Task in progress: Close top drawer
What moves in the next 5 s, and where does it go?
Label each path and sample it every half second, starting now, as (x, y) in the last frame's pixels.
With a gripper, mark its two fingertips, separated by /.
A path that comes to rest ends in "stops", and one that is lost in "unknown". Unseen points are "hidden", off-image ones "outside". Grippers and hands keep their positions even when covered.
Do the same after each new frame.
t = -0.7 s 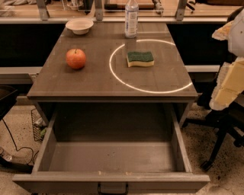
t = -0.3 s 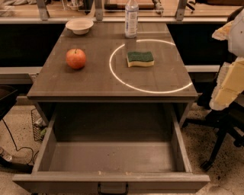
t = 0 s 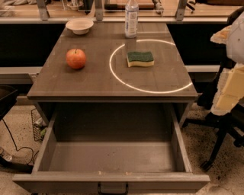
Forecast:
white robot gripper with yellow fingers: (211, 40)/(214, 112) (206, 64)/(212, 109) (205, 94)/(209, 115) (205, 125)/(208, 132) (213, 140)/(215, 148) (213, 142)/(215, 149) (209, 156)/(210, 163) (200, 173)/(202, 180) (188, 187)/(190, 193) outside outside

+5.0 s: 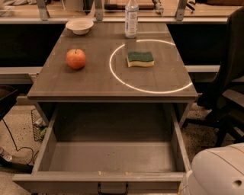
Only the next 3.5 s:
grey top drawer with black handle: (112, 148) (112, 144) (112, 141) (113, 134) (113, 128) (113, 122) (114, 120) (114, 117)
white robot gripper with yellow fingers: outside outside (167, 183)/(170, 189) (162, 170)/(165, 176) (157, 158)/(160, 163) (151, 148)/(154, 153) (144, 142)/(147, 148) (140, 138)/(142, 144)

